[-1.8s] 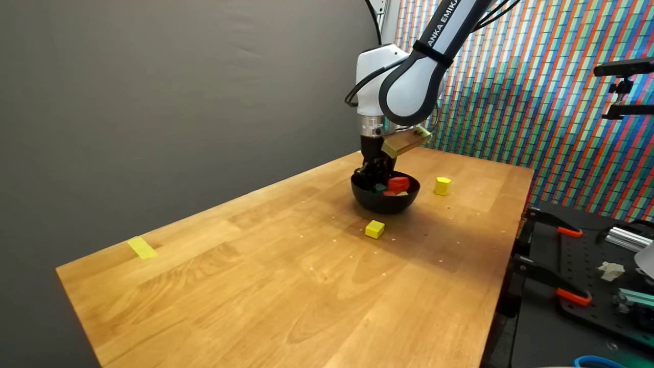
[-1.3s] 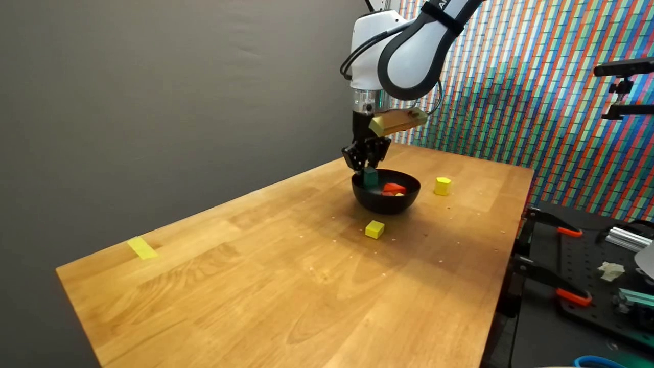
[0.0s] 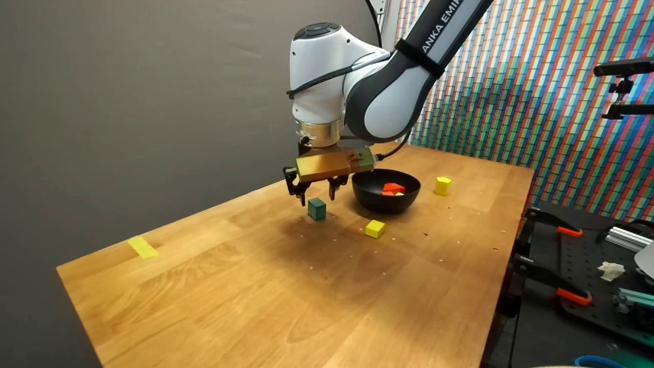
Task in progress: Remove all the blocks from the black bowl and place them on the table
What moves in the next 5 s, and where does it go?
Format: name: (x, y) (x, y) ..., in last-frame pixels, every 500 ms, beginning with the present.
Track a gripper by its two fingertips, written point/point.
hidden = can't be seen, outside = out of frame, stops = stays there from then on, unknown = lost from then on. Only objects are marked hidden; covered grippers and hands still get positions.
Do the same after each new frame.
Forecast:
red cube: (388, 197) (388, 197) (388, 197) (388, 197) (388, 197) (387, 197) (386, 197) (385, 198) (384, 199) (377, 197) (368, 189)
pale yellow cube: (399, 198) (399, 198) (399, 198) (399, 198) (399, 198) (399, 198) (398, 199) (398, 200) (398, 202) (389, 200) (379, 193)
red triangular block: (392, 189) (392, 189) (392, 189) (392, 189) (392, 189) (392, 189) (392, 189) hidden hidden (379, 190) hidden
small red block: (400, 191) (400, 191) (400, 191) (400, 191) (399, 191) (398, 192) (397, 194) (393, 201) (388, 209) (388, 199) (391, 195)
gripper: (329, 198)/(303, 203) (363, 172)/(332, 184) (395, 159)/(367, 175) (390, 172)/(366, 183) (393, 186)/(369, 193) (397, 195)/(373, 202) (401, 201)/(375, 208) (409, 197)/(379, 205) (407, 209)/(371, 213) (396, 208)/(366, 207) (384, 203)/(361, 200)

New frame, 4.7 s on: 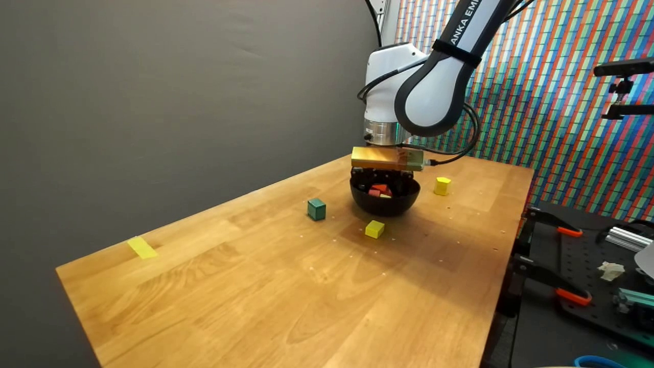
red cube: (374, 195) (365, 185) (351, 164) (315, 189) (306, 245) (308, 258) stops
pale yellow cube: (385, 199) (377, 188) (365, 169) (330, 193) (324, 244) (327, 254) stops
gripper: (390, 208)/(367, 206) (382, 196)/(358, 193) (370, 170)/(345, 167) (333, 198)/(303, 196) (334, 239)/(299, 251) (337, 204)/(299, 221) (362, 167)/(332, 179) (376, 167)/(351, 180) (389, 168)/(369, 181) (391, 176)/(368, 189) (383, 189)/(363, 199)

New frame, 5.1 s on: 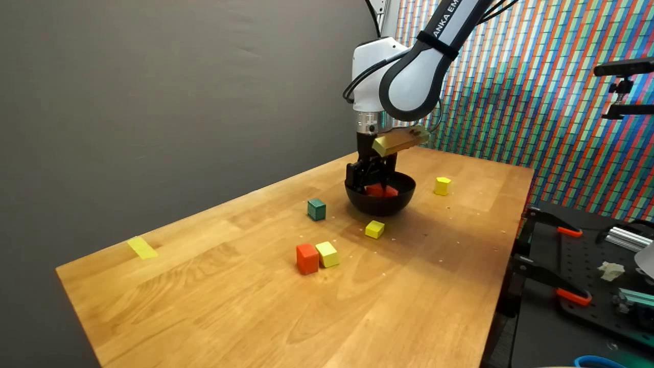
red triangular block: (374, 191) (372, 189) (348, 165) (317, 159) (309, 170) (304, 181) (299, 190) stops
gripper: (382, 190)/(363, 198) (377, 189)/(362, 195) (355, 160)/(339, 163) (324, 152)/(307, 152) (307, 185)/(290, 186) (322, 172)/(292, 175) (380, 163)/(349, 166) (401, 188)/(370, 186) (404, 204)/(373, 203) (396, 191)/(373, 194) (381, 191)/(368, 191)

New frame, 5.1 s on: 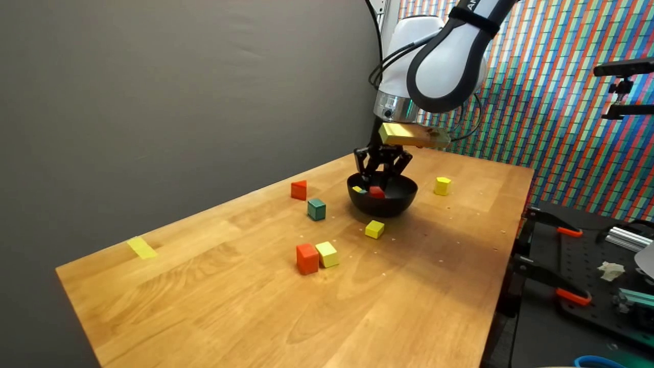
small red block: (376, 192) (355, 176) (354, 166) (355, 157) (357, 172) stops
gripper: (380, 189)/(367, 190) (361, 171)/(346, 169) (364, 128)/(351, 126) (362, 149)/(351, 147) (359, 156)/(340, 152) (360, 133)/(330, 131) (367, 110)/(336, 110) (384, 111)/(361, 115) (384, 112)/(366, 117) (389, 147)/(371, 153) (391, 166)/(375, 171)

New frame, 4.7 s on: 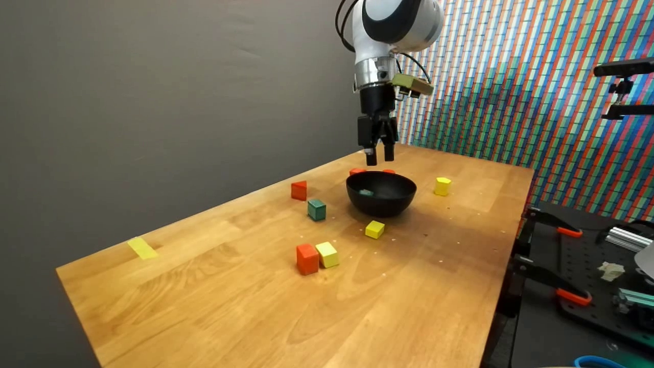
teal green block: (366, 194) (366, 194) (366, 194) (366, 194) (368, 193) (370, 191) (378, 187) (405, 174) (432, 181) (459, 199) (486, 226)
gripper: (389, 160)/(373, 165) (391, 170)/(374, 175) (385, 181)/(365, 190) (386, 183)/(368, 199) (377, 186)/(361, 202) (367, 193)/(359, 202) (379, 189)/(370, 196) (406, 175)/(395, 180) (440, 181)/(430, 184) (465, 201)/(455, 205) (484, 213)/(470, 222)

